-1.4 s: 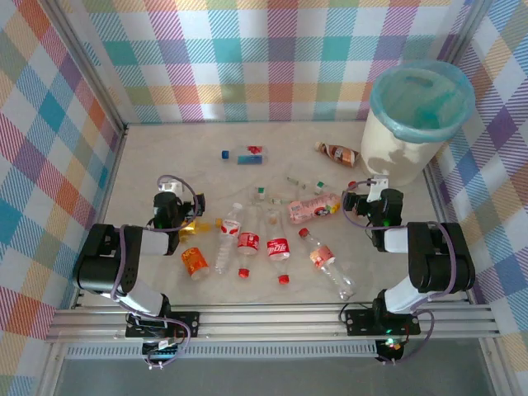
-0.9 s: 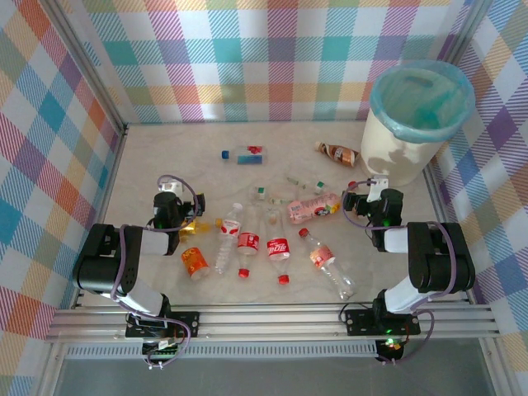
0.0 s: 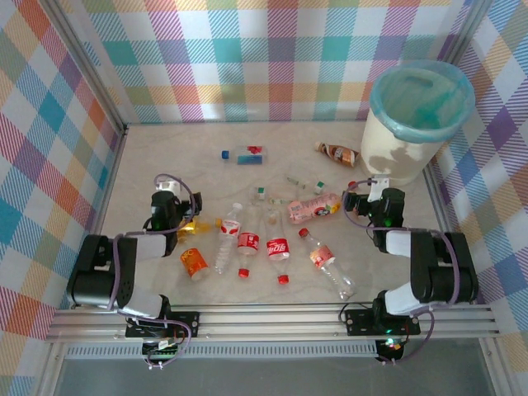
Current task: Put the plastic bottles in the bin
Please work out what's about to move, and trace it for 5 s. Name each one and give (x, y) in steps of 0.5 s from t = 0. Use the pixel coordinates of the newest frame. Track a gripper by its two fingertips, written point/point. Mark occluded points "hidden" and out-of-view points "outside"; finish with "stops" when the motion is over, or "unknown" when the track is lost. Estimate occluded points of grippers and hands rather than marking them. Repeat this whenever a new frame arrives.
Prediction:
clear bottle with red cap and pale red label: (328, 265) (328, 265) (328, 265) (328, 265) (328, 266) (325, 262) (327, 255) (322, 223) (293, 216) stops
robot's left gripper: (169, 195)/(193, 193) (161, 178)/(186, 171) (253, 234)/(282, 237) (308, 268)/(339, 266) (319, 279)/(348, 275) (320, 275)/(340, 271) (321, 264)/(339, 265) (307, 227)/(324, 235) (277, 223)/(291, 235) stops
robot's right gripper: (347, 191)/(374, 190) (344, 170)/(369, 170) (336, 197)/(361, 199) (357, 184)/(389, 189) (357, 187)/(388, 192) (354, 188)/(384, 192) (352, 185)/(383, 189) (338, 170)/(360, 165) (331, 165)/(344, 165) (312, 175)/(322, 175) (309, 176)/(313, 176)

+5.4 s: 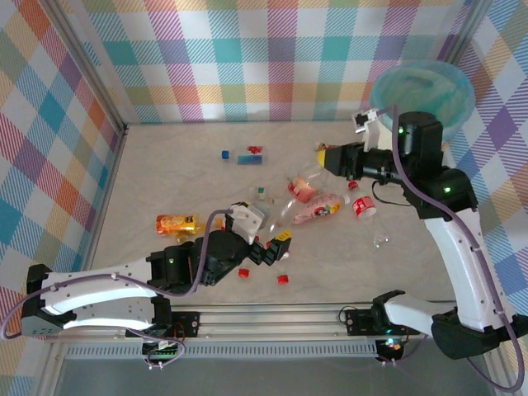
clear bottle with red cap and pale red label: (297, 197) hidden hidden hidden (399, 111) hidden hidden hidden hidden hidden hidden
robot's left gripper: (258, 207)/(287, 230) (265, 194)/(297, 216) (275, 200)/(306, 222) (273, 202)/(304, 222) (272, 203)/(303, 223) (270, 202)/(302, 223) (264, 201)/(296, 220) (228, 201)/(261, 205) (247, 231)/(273, 235) (268, 223)/(293, 227) (264, 238)/(290, 241)
robot's right gripper: (320, 154)/(327, 152) (386, 79)/(400, 76) (416, 46)/(430, 44) (407, 71)/(420, 70) (403, 79)/(414, 78) (397, 81)/(404, 81) (373, 87)/(386, 87) (312, 145)/(325, 143) (319, 203)/(332, 201) (322, 227)/(335, 226) (323, 230)/(337, 229)

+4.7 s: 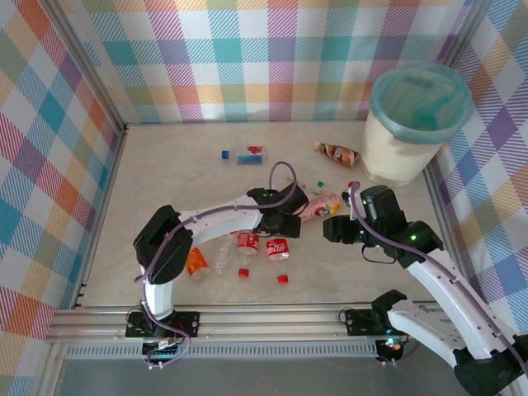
Coca-Cola bottle with red cap: (277, 243) (278, 244) (279, 244) (270, 212) (269, 189) (274, 194) (281, 197) (300, 176) (381, 90) (411, 79) (403, 93)
robot's left gripper: (266, 227)/(291, 229) (266, 245)/(292, 248) (272, 251)/(292, 253) (265, 225)/(285, 227) (261, 195)/(279, 208) (268, 198)/(282, 215) (274, 204)/(287, 221) (264, 190)/(288, 217) (261, 188)/(286, 212) (266, 189)/(292, 212) (264, 188)/(290, 210)
robot's right gripper: (324, 227)/(337, 225) (322, 230)/(337, 229) (321, 230)/(336, 228) (320, 201)/(335, 198) (302, 157)/(315, 150) (289, 161)/(299, 153) (283, 169)/(291, 160) (297, 153)/(309, 144) (367, 75)/(396, 65) (412, 47)/(439, 44) (401, 65)/(425, 65)

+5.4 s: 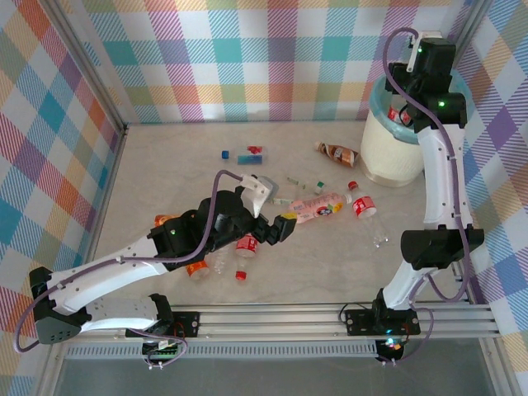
Coca-Cola bottle with red cap: (247, 240) (247, 240) (247, 240) (247, 240) (247, 240) (249, 241) (254, 240) (254, 232) (252, 222) (239, 201) (255, 217)
robot's left gripper: (268, 193)/(294, 214) (268, 192)/(294, 214) (252, 196)/(281, 213) (226, 228)/(252, 234) (236, 242)/(259, 246) (239, 248)/(261, 252) (243, 250)/(264, 254) (246, 248)/(264, 252) (244, 230)/(263, 234) (233, 212)/(249, 221) (250, 225)/(260, 242)
robot's right gripper: (397, 70)/(424, 71) (396, 70)/(425, 71) (379, 73)/(406, 74) (305, 157)/(325, 154) (301, 213)/(318, 213) (298, 210)/(315, 210) (298, 210)/(315, 210) (298, 209)/(315, 210) (297, 194)/(315, 195) (289, 182)/(303, 171) (282, 196)/(283, 175)

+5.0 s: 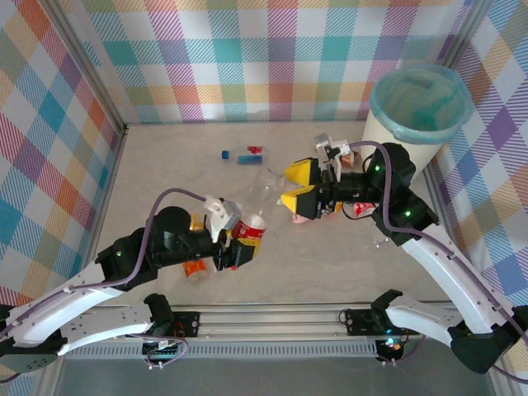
Coca-Cola bottle with red cap: (255, 217) (260, 219) (263, 220) (267, 221) (271, 221) (279, 205) (324, 162) (384, 112) (407, 81) (406, 83) hidden
robot's left gripper: (250, 226)/(260, 242) (258, 229)/(266, 247) (262, 231)/(270, 248) (260, 228)/(270, 249) (250, 218)/(265, 245) (235, 212)/(253, 241) (242, 209)/(263, 236) (273, 176)/(301, 196) (315, 172)/(342, 187) (357, 140)/(382, 151) (355, 149)/(381, 157)
robot's right gripper: (282, 197)/(282, 176) (277, 202)/(279, 180) (270, 202)/(271, 189) (271, 202)/(273, 190) (272, 200)/(275, 189) (281, 185)/(288, 171) (320, 143)/(338, 131) (382, 90)/(408, 83) (411, 55)/(438, 52) (403, 68)/(427, 66) (402, 67)/(432, 65)

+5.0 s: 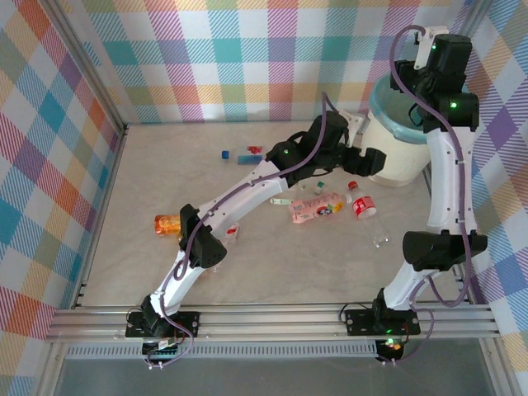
clear water bottle with white cap: (225, 238) (225, 238) (225, 238) (225, 238) (225, 238) (225, 238) (225, 238) (227, 239) (229, 220) (233, 220) (235, 220)
robot's left gripper: (355, 149)/(381, 157) (350, 149)/(376, 156) (275, 171)/(304, 182) (199, 226)/(230, 233) (197, 239)/(226, 242) (206, 238)/(232, 241) (211, 245)/(235, 249) (216, 246)/(234, 250) (219, 229)/(235, 235) (225, 227)/(238, 237) (230, 232)/(241, 243)
robot's right gripper: (402, 67)/(432, 65) (402, 63)/(431, 62) (335, 100)/(359, 95) (268, 199)/(284, 193) (249, 231)/(265, 227) (244, 231)/(260, 227) (252, 226)/(269, 223) (260, 219)/(278, 216) (265, 208)/(283, 201) (248, 200)/(260, 189) (244, 197)/(252, 190)

